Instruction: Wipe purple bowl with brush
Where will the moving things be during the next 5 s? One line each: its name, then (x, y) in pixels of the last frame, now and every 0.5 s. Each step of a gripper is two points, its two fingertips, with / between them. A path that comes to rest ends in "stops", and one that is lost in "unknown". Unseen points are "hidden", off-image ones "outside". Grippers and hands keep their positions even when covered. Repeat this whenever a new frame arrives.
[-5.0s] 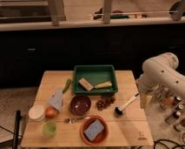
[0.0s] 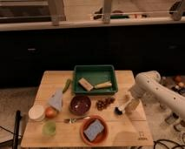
white dish brush with black bristles: (126, 105) (126, 104) (126, 103) (126, 102) (126, 101) (126, 100) (126, 99) (126, 98) (125, 97) (125, 96) (125, 95)
robot gripper: (129, 112)/(126, 102) (130, 110)/(127, 101) (130, 108)/(128, 100) (131, 107)/(128, 99) (132, 105)/(129, 98) (132, 103)/(130, 97) (133, 102)/(131, 96) (134, 100)/(131, 95) (134, 99)/(132, 94) (135, 97)/(133, 93) (136, 95)/(134, 92)

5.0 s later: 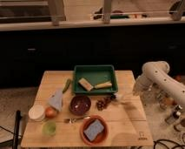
white dish brush with black bristles: (125, 95) (122, 96) (118, 96) (115, 96) (111, 96) (108, 96) (104, 96) (100, 96) (97, 97) (93, 97) (90, 97)
robot gripper: (136, 95)/(134, 92) (132, 95)/(130, 92) (128, 95)/(126, 92) (124, 95)/(122, 92) (120, 95)/(118, 92) (116, 95)/(114, 92) (113, 95)/(110, 92) (109, 94)/(107, 92) (105, 94)/(103, 92) (101, 94)/(99, 91) (97, 94)/(95, 91)

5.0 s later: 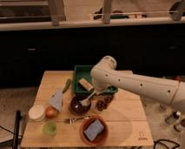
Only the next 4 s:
white dish brush with black bristles: (90, 97) (89, 96) (89, 96) (88, 95) (87, 95) (87, 94) (86, 94) stops
robot gripper: (97, 94)/(95, 91) (96, 93)/(94, 91) (95, 93)/(93, 90) (94, 92)/(92, 90) (93, 92)/(91, 90) (92, 91)/(90, 89) (91, 91)/(89, 89) (90, 90)/(88, 88) (90, 90)/(87, 88)

